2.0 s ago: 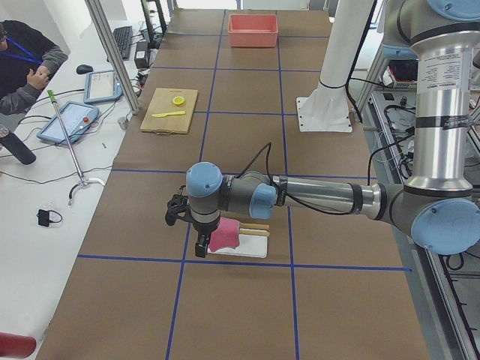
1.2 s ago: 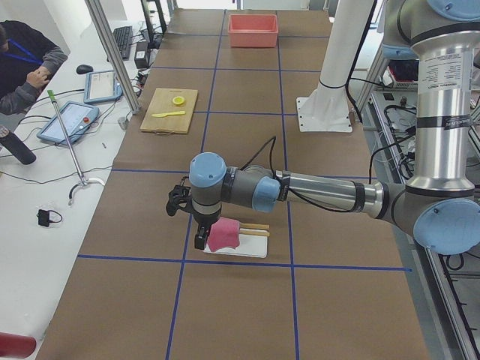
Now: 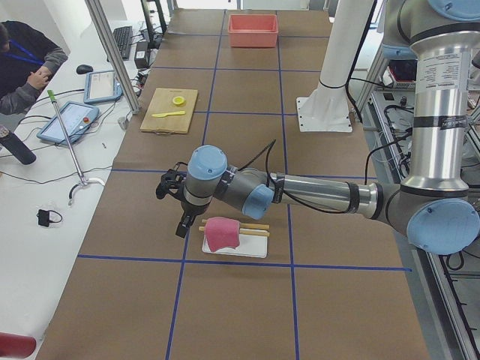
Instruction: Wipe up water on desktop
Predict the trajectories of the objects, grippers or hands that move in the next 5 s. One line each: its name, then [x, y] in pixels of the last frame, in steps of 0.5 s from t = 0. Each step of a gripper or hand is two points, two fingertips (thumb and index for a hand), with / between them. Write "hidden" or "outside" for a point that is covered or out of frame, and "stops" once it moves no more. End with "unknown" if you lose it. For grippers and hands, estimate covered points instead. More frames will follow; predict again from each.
pink cloth: [223, 233] [223, 233] [223, 233] [223, 233] [223, 234] [223, 235] [223, 235] [222, 235] [221, 235] [221, 236] [210, 224]
robot's left gripper: [183, 233]/[195, 210] [176, 225]/[191, 203] [184, 233]/[195, 209] [206, 238]/[211, 213] [214, 239]/[218, 216] [215, 238]/[219, 221] [215, 233]/[217, 225] [215, 233]/[217, 225] [216, 231]/[216, 228] [216, 228]/[216, 227] [210, 215]/[210, 214]

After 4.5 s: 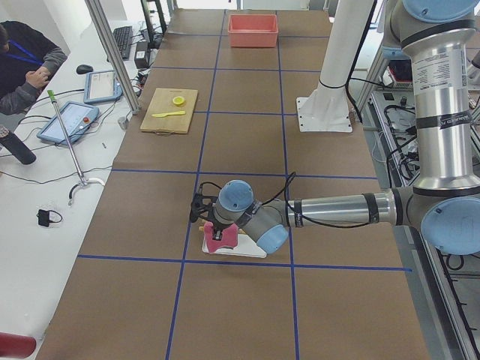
pink cloth: [221, 236] [210, 224] [199, 210] [199, 179] [199, 148] [202, 121] [209, 101] [215, 88] [217, 81] stops
human hand on the right: [35, 72]/[33, 79] [34, 72]/[33, 79] [34, 72]/[32, 79] [34, 72]/[33, 79] [34, 72]/[33, 79] [35, 72]/[33, 79] [35, 72]/[33, 79] [28, 66]/[26, 74] [14, 53]/[10, 60] [9, 37]/[1, 30] [22, 58]/[19, 62]
robot's left gripper: [216, 228]/[216, 227] [210, 215]/[210, 214] [196, 196]/[196, 196] [185, 173]/[185, 172] [192, 138]/[192, 137] [198, 105]/[198, 104] [207, 85]/[206, 85] [216, 77]/[216, 77] [218, 72]/[217, 71] [217, 72]/[216, 72] [213, 71]/[213, 71]
robot's right gripper: [231, 3]/outside [231, 3]/outside [230, 2]/outside [225, 4]/outside [219, 20]/[216, 15] [215, 40]/[211, 37] [225, 67]/[218, 62] [228, 78]/[221, 69] [235, 83]/[226, 73] stops

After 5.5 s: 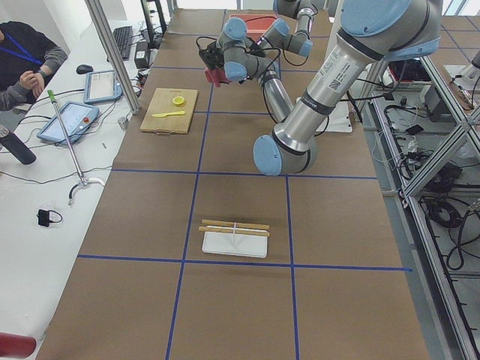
pink cloth: [217, 76] [220, 74] [223, 71] [224, 71] [224, 73] [225, 73] [224, 71] hidden hidden hidden [204, 32]
robot's left gripper: [214, 66]/[214, 65] [219, 66]/[219, 66] [225, 62]/[225, 62] [225, 63]/[225, 63] [225, 64]/[224, 64] [224, 64]/[224, 64] [220, 74]/[215, 64] [213, 94]/[206, 76] [199, 117]/[198, 99] [179, 144]/[187, 128] [156, 178]/[171, 164]
robot's right gripper: [239, 83]/[230, 73] [234, 80]/[226, 70] [233, 79]/[225, 70] [231, 79]/[226, 72] [228, 77]/[227, 76] [229, 77]/[228, 76] [229, 74]/[228, 73] [228, 73]/[227, 72] [222, 68]/[221, 67] [214, 55]/[214, 54] [210, 33]/[209, 32]

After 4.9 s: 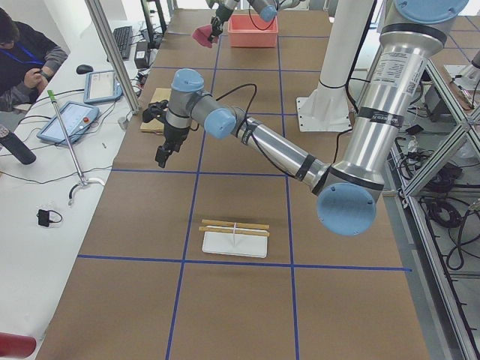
pink cloth: [203, 35] [208, 15] [218, 8] [229, 8] [240, 10] [244, 18] [248, 25] [251, 31] stops
robot's left gripper: [160, 170]/[174, 156] [148, 216]/[165, 198] [150, 235]/[168, 215] [167, 251]/[180, 227] [178, 254]/[187, 229] [180, 256]/[188, 230] stops
robot's right gripper: [209, 38]/[209, 37] [215, 15]/[215, 14] [233, 3]/[233, 3] [246, 4]/[246, 4] [246, 9]/[246, 7] [246, 11]/[245, 3] [245, 10]/[243, 2] [243, 8]/[241, 1] [240, 8]/outside [233, 9]/[232, 2] [232, 12]/[231, 6]

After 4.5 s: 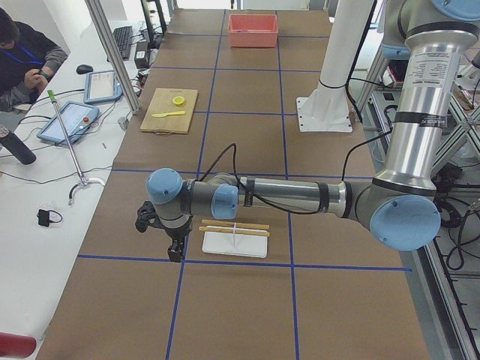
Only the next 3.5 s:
robot's left gripper: [181, 257]/[189, 231] [182, 258]/[190, 232] [182, 258]/[189, 232] [182, 260]/[190, 234] [183, 262]/[190, 236] [184, 265]/[191, 238] [186, 268]/[192, 242] [188, 273]/[194, 247]

